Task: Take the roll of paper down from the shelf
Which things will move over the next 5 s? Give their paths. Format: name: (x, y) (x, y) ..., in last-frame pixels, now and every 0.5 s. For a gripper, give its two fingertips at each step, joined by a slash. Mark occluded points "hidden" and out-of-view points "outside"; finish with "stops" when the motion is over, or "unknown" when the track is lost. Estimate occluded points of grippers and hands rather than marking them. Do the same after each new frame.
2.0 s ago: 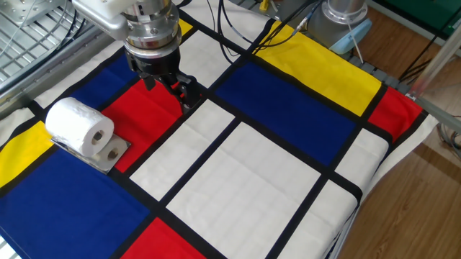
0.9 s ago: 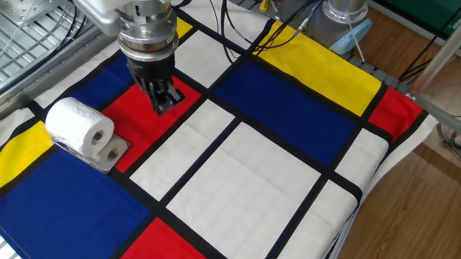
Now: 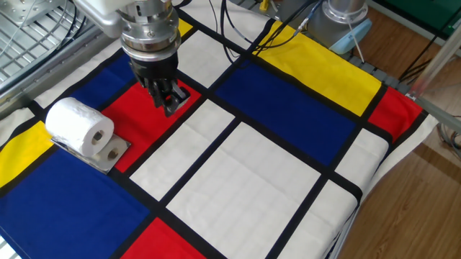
black two-finger gripper: (157, 107)/(168, 117) (158, 109)/(171, 118) (150, 103)/(164, 111) (143, 96)/(161, 104) (133, 90)/(153, 97) (112, 75)/(139, 79) (108, 73)/(135, 76) (108, 73)/(135, 74) (103, 78)/(130, 76) (98, 84)/(125, 78) (96, 89)/(128, 81)

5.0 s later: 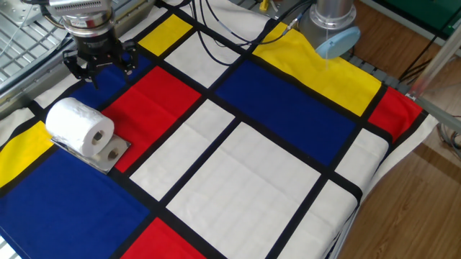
black two-finger gripper: (96, 89)/(128, 81) (97, 91)/(129, 82) (89, 96)/(122, 86) (83, 103)/(115, 91) (78, 114)/(109, 97) (76, 117)/(107, 101) (73, 119)/(103, 101) (73, 121)/(105, 103) (72, 122)/(107, 106) stops

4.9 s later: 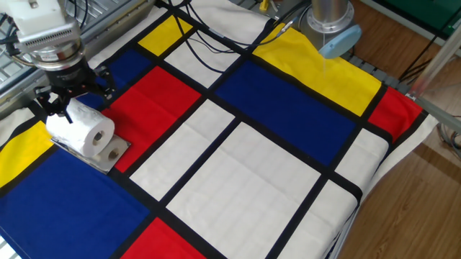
black two-finger gripper: (71, 123)/(108, 106) (61, 124)/(98, 104) (55, 124)/(92, 102) (52, 123)/(89, 100) (53, 120)/(91, 96) (56, 120)/(93, 95) (56, 118)/(91, 93) (58, 121)/(92, 94) (58, 128)/(90, 101) (55, 130)/(87, 102) (58, 133)/(90, 105)

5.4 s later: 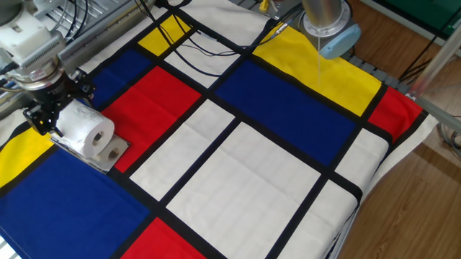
white paper roll: (79, 127) (79, 127) (80, 127) (80, 127) (81, 127) (81, 128) (84, 129) (87, 129) (88, 129) (90, 129) (92, 131)
black two-finger gripper: (62, 136)/(93, 107) (63, 135)/(93, 107) (64, 135)/(93, 107) (64, 138)/(93, 110) (64, 139)/(93, 111) (64, 139)/(94, 111) (69, 139)/(95, 114) (73, 136)/(95, 115) (75, 135)/(96, 115) (77, 134)/(98, 115) (78, 136)/(99, 117)

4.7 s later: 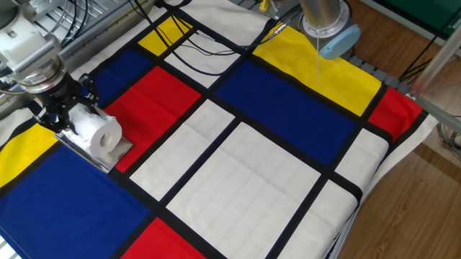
white paper roll: (91, 129) (92, 132) (89, 132) (84, 134) (90, 140) (97, 147) (99, 153) (101, 154) (110, 163) (111, 168) (104, 161)
black two-finger gripper: (77, 135)/(98, 115) (79, 137)/(100, 118) (75, 137)/(97, 119) (69, 138)/(94, 121) (75, 144)/(99, 126) (81, 151)/(105, 133) (83, 157)/(108, 139) (85, 159)/(110, 141) (94, 168)/(118, 149) (94, 172)/(121, 153) (87, 165)/(113, 147)

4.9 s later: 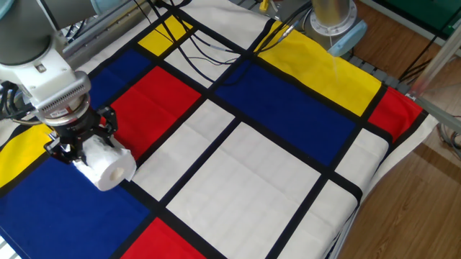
white paper roll: (104, 161) (102, 160) (104, 162) (113, 170) (123, 177) (127, 179) (136, 190) (142, 196) stops
black two-finger gripper: (87, 165)/(114, 147) (84, 165)/(111, 146) (87, 166)/(114, 148) (96, 173)/(124, 155) (106, 180)/(134, 161) (111, 182)/(138, 164) (120, 194)/(148, 174) (124, 198)/(154, 176) (126, 197)/(156, 173) (126, 196)/(158, 170) (122, 196)/(161, 166)

